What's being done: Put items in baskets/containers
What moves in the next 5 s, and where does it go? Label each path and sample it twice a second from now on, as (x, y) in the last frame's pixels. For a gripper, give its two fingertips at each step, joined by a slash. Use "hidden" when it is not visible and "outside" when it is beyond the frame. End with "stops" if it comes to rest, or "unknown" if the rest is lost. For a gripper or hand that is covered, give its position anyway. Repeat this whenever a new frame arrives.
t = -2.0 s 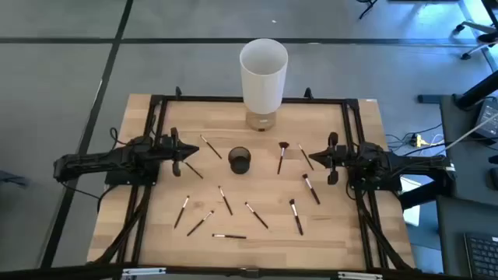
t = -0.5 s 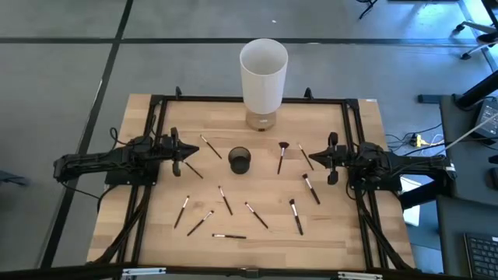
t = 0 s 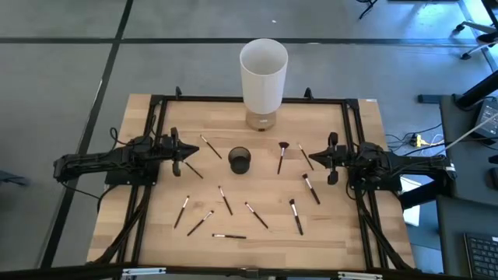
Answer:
thin makeup brush: (306, 156) (306, 156) (306, 156) (306, 156) (306, 156) (306, 156) (307, 154) (306, 155) (292, 153) (258, 146) (237, 146)
robot's left gripper: (200, 148)/(200, 149) (200, 148)/(200, 149) (200, 149)/(200, 149) (195, 134)/(196, 134) (182, 114)/(182, 114) (186, 114)/(186, 114) (191, 121)/(192, 121) stops
robot's right gripper: (309, 156)/(309, 156) (309, 156)/(309, 156) (311, 153)/(311, 152) (311, 144)/(311, 144) (299, 143)/(302, 140) (298, 149)/(302, 146) (300, 155)/(303, 152) (301, 156)/(302, 156) (294, 148)/(294, 147) (254, 137)/(255, 136) (230, 144)/(230, 143)

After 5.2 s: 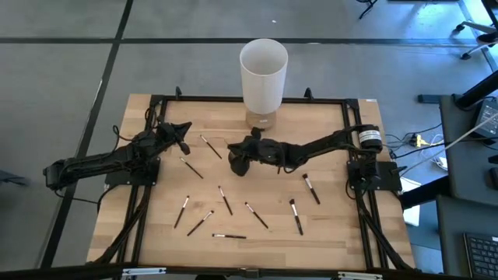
thin makeup brush: (230, 147) (234, 157) stops
thin makeup brush: (211, 147) (211, 147) (211, 147) (211, 147) (211, 146) (212, 146) (216, 145) (221, 144) (227, 143) (231, 148) (236, 155)
robot's left gripper: (192, 123)/(192, 123) (196, 129)/(198, 135) (208, 134)/(210, 143) (209, 137)/(207, 145) (204, 140)/(201, 147) (201, 142)/(201, 143) (201, 118)/(201, 118) (217, 123)/(217, 123) (229, 138)/(228, 138) (232, 140)/(229, 141) (233, 142)/(229, 144)
robot's right gripper: (228, 148)/(229, 146) (233, 147)/(235, 143) (259, 140)/(261, 136) (268, 144)/(269, 140) (273, 152)/(274, 148) (275, 154)/(276, 150) stops

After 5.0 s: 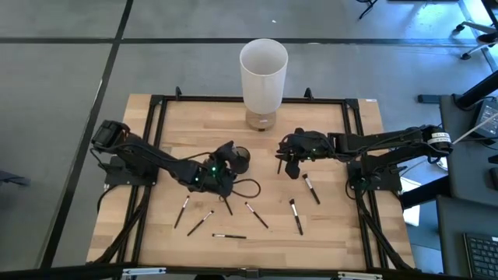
thin makeup brush: hidden (191, 168) (191, 168) (191, 168) hidden hidden hidden hidden hidden (220, 140) (229, 145)
robot's left gripper: (233, 142)/(229, 144) (204, 159)/(204, 164) (188, 161)/(187, 167) (190, 158)/(188, 164) (188, 159)/(186, 165) (187, 162)/(185, 165) (187, 161)/(186, 162) (189, 150)/(188, 151) (197, 127)/(196, 127) (220, 130)/(220, 131) (229, 139)/(229, 139)
robot's right gripper: (276, 156)/(277, 152) (277, 157)/(278, 153) (276, 157)/(277, 153) (277, 157)/(278, 153) (277, 158)/(278, 154) (278, 158)/(279, 154) (278, 158)/(279, 154) (278, 158)/(279, 154) (281, 154)/(282, 150) (284, 150)/(285, 147) (284, 150)/(286, 147)

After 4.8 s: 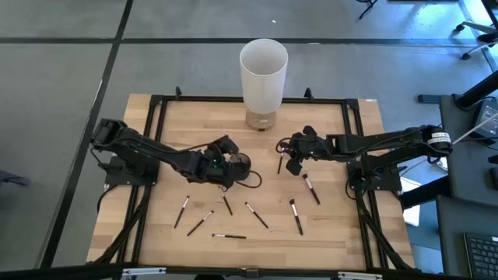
thin makeup brush: (227, 145) (232, 147) (237, 156) (240, 160) stops
small dark-tipped makeup brush: (181, 212) (181, 212) (181, 212) (181, 212) (181, 212) (181, 212) (181, 212) (181, 211) (181, 211) (194, 196) (211, 148)
robot's left gripper: (228, 136)/(227, 137) (231, 141)/(229, 142) (234, 143)/(229, 144) (231, 139)/(229, 142) (217, 150)/(219, 156) (192, 188)/(196, 192) (184, 200)/(191, 206) (180, 205)/(186, 210) (182, 206)/(184, 207) (196, 187)/(198, 188) (213, 142)/(214, 143)

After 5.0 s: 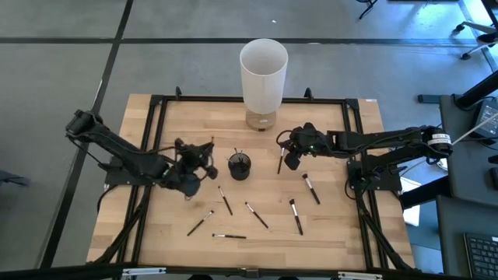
small dark-tipped makeup brush: (211, 148) (233, 148) (238, 155) (239, 161) stops
small dark-tipped makeup brush: (226, 200) (226, 200) (226, 200) (226, 200) (226, 200) (226, 200) (226, 199) (226, 198) (229, 191) (239, 172) (238, 167)
robot's left gripper: (213, 142)/(214, 143) (237, 144)/(239, 145) (238, 148)/(241, 150) (241, 155)/(244, 161) (218, 170)/(220, 176) (227, 192)/(225, 198) (224, 191)/(222, 195) (221, 195)/(220, 196) (226, 186)/(225, 187) (235, 160)/(234, 160) (231, 147)/(229, 147)
robot's right gripper: (282, 145)/(284, 142) (284, 147)/(287, 143) (285, 147)/(287, 144) (285, 147)/(287, 144) (288, 148)/(290, 145) (288, 150)/(291, 147) stops

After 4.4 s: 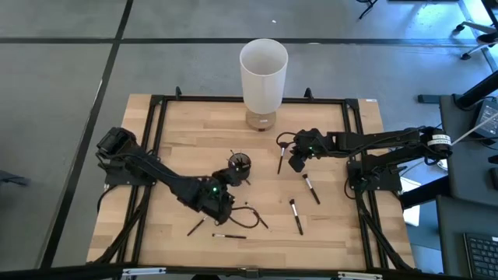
small dark-tipped makeup brush: (239, 173) (238, 168) (238, 164) (237, 159) (240, 164) stops
fan makeup brush: (282, 158) (282, 158) (282, 158) (282, 158) (282, 158) (282, 158) (282, 158) (282, 158) (279, 161) (275, 166) (272, 170)
robot's left gripper: (236, 165)/(235, 165) (231, 147)/(229, 147) (231, 148)/(229, 149) (234, 147)/(229, 149) (225, 156)/(224, 161) (217, 152)/(219, 157) (216, 154)/(219, 160) (214, 158)/(217, 164) (213, 159)/(216, 165) (211, 151)/(214, 157) (210, 151)/(214, 156)
robot's right gripper: (290, 151)/(292, 148) (290, 151)/(292, 148) (290, 151)/(292, 148) (290, 151)/(292, 148) (288, 144)/(291, 142) (284, 151)/(287, 150) (284, 151)/(290, 149) (278, 159)/(284, 157) (286, 164)/(287, 163) (279, 167)/(279, 167) (261, 159)/(261, 158)

